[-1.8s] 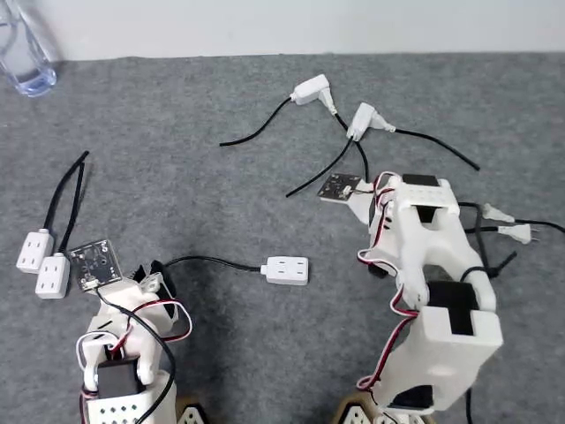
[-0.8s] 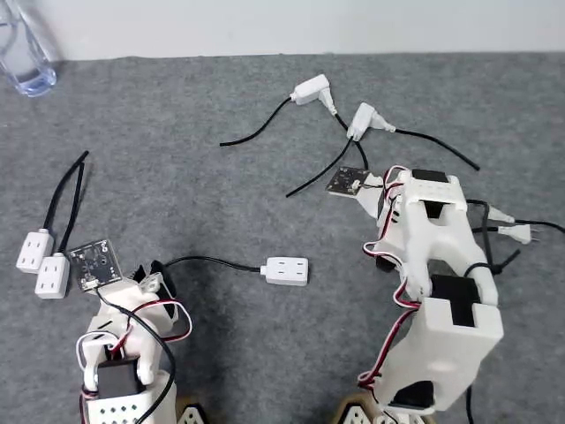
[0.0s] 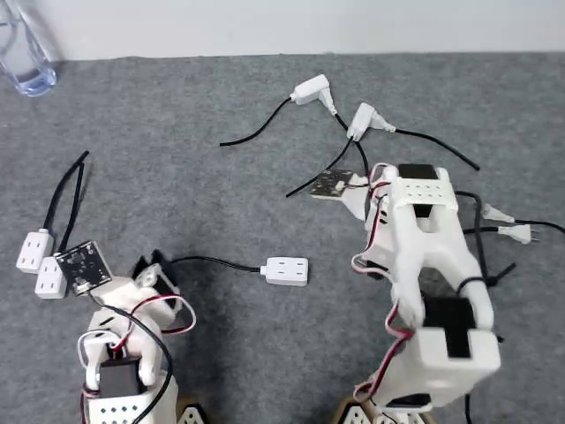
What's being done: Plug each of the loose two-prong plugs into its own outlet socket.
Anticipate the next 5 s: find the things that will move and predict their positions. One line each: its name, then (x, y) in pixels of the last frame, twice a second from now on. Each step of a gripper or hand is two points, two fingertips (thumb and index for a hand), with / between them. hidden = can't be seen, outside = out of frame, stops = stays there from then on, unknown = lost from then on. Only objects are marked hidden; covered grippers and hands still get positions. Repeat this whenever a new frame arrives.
white two-prong plug with black cord: hidden hidden hidden hidden hidden hidden (325, 258) (329, 264) (335, 272) (333, 272) (328, 272)
left gripper: (157, 251)/(143, 257) (228, 257)/(218, 264) (299, 263)/(294, 271) (311, 260)/(307, 269) (308, 254)/(305, 264) (301, 249)/(298, 260) (288, 242)/(286, 254) (287, 242)/(285, 254) (290, 239)/(287, 252) (288, 240)/(286, 252) (285, 241)/(283, 253)
right gripper: (374, 275)/(381, 258) (352, 274)/(358, 257) (330, 273)/(335, 256) (325, 270)/(329, 253) (325, 267)/(328, 249) (320, 264)/(323, 246) (313, 267)/(316, 249) (314, 270)/(318, 252) (318, 274)/(322, 256) (316, 274)/(321, 256) (312, 275)/(317, 257)

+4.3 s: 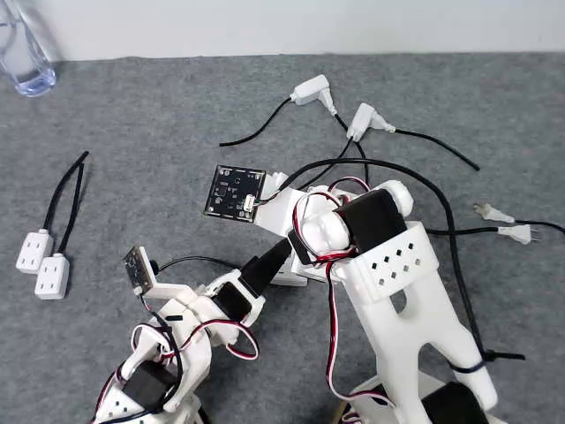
white two-prong plug with black cord: (335, 272) (330, 272) (325, 272) (322, 272) hidden hidden hidden hidden hidden hidden hidden
left gripper: (290, 239)/(287, 252) (286, 240)/(284, 253) (283, 241)/(281, 254) (253, 235)/(250, 250) (183, 217)/(177, 240) (177, 223)/(169, 246) stops
right gripper: (318, 274)/(322, 256) (314, 275)/(318, 257) (310, 275)/(315, 258) (305, 274)/(309, 255) (299, 269)/(301, 249) (305, 267)/(301, 247) (305, 264)/(300, 245) (305, 264)/(300, 246) (305, 267)/(301, 248) (305, 268)/(301, 249) (303, 274)/(299, 256)

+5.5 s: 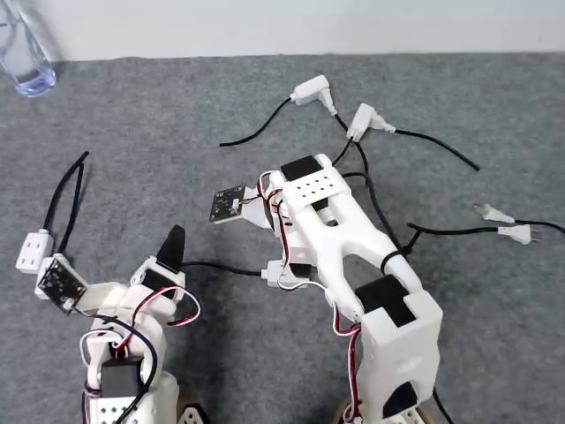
white outlet socket with black cord: (286, 275) (286, 275) (284, 278) (282, 279) (320, 264) (340, 140) (328, 108) (321, 103) (319, 120) stops
left gripper: (179, 225)/(170, 248) (179, 225)/(170, 248) (134, 223)/(130, 247) (97, 227)/(99, 252) (107, 224)/(107, 249) (107, 224)/(107, 249) (116, 222)/(114, 247) (118, 223)/(116, 247) (116, 216)/(115, 246) (120, 234)/(102, 261) (125, 251)/(88, 276)
right gripper: (301, 275)/(298, 257) (299, 275)/(296, 257) (292, 291)/(288, 266) (290, 294)/(285, 268) (328, 281)/(326, 253) (353, 159)/(353, 135) (364, 95)/(346, 115) (336, 86)/(332, 111) (348, 51)/(335, 115) (392, 124)/(392, 161) (435, 197)/(448, 206)
human hand: outside outside outside outside outside outside (428, 422)/(407, 413) (388, 415)/(349, 382) (433, 422)/(410, 403) outside outside

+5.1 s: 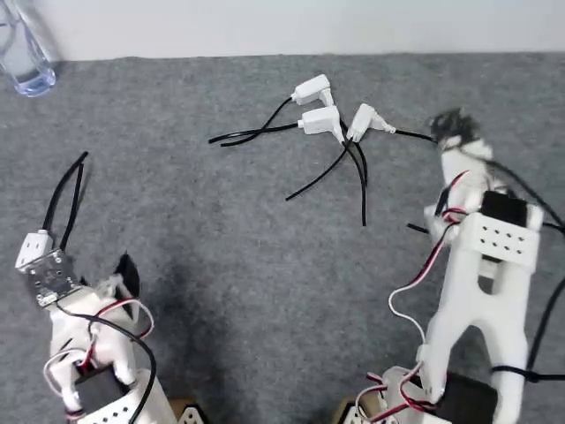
white outlet socket with black cord: hidden hidden (52, 276) hidden (52, 276) (52, 276) (52, 276) (55, 274) (57, 272) (69, 270) (112, 248)
left gripper: (126, 254)/(86, 279) (103, 259)/(68, 275) (80, 264)/(50, 270) (42, 231)/(44, 262) (42, 234)/(26, 254) (64, 281)/(31, 278) (64, 288)/(32, 283) (71, 282)/(37, 277) (78, 276)/(42, 271) (86, 277)/(56, 267) (124, 257)/(102, 240)
right gripper: (444, 212)/(459, 216) (411, 243)/(429, 241) (377, 275)/(400, 267) (371, 281)/(394, 272) stops

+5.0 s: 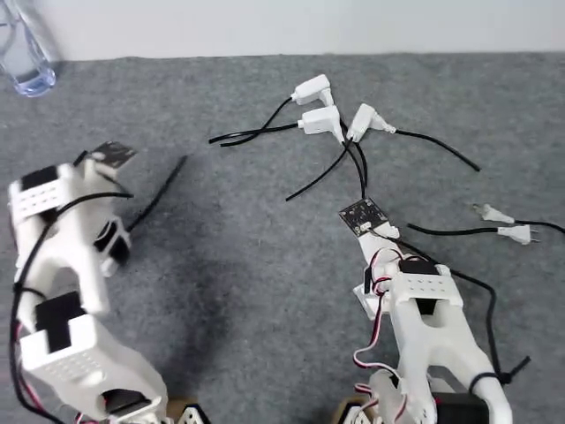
white outlet socket with black cord: (112, 248) (222, 250) (273, 258) (279, 262) stops
white two-prong plug with black cord: (516, 233) (516, 233) (516, 233) (516, 233) (516, 233) (516, 233) (516, 233) (516, 233) (516, 233) (515, 235) (514, 246)
left gripper: (124, 257)/(102, 240) (226, 264)/(220, 238) (272, 272)/(273, 246) (275, 276)/(279, 250) (277, 294)/(279, 250) (295, 248)/(267, 216) (162, 246)/(110, 250) (161, 281)/(115, 287) (164, 287)/(122, 291) stops
right gripper: (371, 282)/(394, 273) (410, 274)/(433, 272) (428, 272)/(452, 275) (431, 272)/(455, 276) (431, 272)/(455, 276) (435, 272)/(458, 276) (496, 263)/(512, 246) (515, 251)/(528, 225) (509, 242)/(522, 218) (515, 241)/(526, 219) (517, 246)/(526, 228)

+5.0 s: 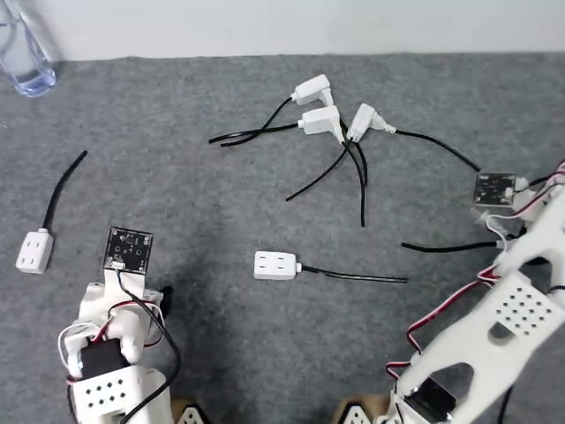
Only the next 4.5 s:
white two-prong plug with black cord: (514, 246) (521, 213) (473, 245) (447, 260) (433, 259) (418, 255) (407, 253) stops
white two-prong plug with black cord: (493, 223) (508, 186) hidden (494, 225) hidden hidden hidden hidden hidden hidden
right gripper: (517, 246)/(526, 228) (523, 218)/(534, 203) (472, 253)/(487, 236) (441, 277)/(457, 252) (424, 269)/(442, 250) (409, 255)/(429, 246) (397, 260)/(420, 238) (436, 262)/(445, 236) (427, 221)/(459, 243) (403, 233)/(432, 253)

